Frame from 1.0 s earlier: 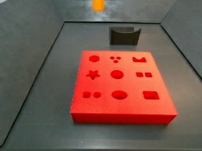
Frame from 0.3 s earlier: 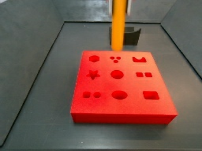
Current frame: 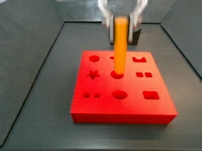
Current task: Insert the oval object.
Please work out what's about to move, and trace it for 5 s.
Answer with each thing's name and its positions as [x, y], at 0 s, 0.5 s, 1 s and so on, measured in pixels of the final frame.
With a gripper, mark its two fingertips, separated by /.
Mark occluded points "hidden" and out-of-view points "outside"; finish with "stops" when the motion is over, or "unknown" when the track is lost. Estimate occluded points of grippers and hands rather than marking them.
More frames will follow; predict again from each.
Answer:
orange oval peg: [121, 46] [119, 60] [116, 62] [116, 63] [117, 64] [122, 65] [131, 67] [127, 73] [123, 81] [122, 82] [121, 87]
gripper: [130, 38]/[110, 39] [128, 56]/[109, 54] [123, 62]/[108, 56] [120, 67]/[107, 58] [115, 69]/[106, 58] [127, 67]/[120, 55] [132, 69]/[129, 57] [126, 75]/[127, 63] [122, 81]/[124, 69] [121, 83]/[121, 71] [120, 89]/[119, 77]

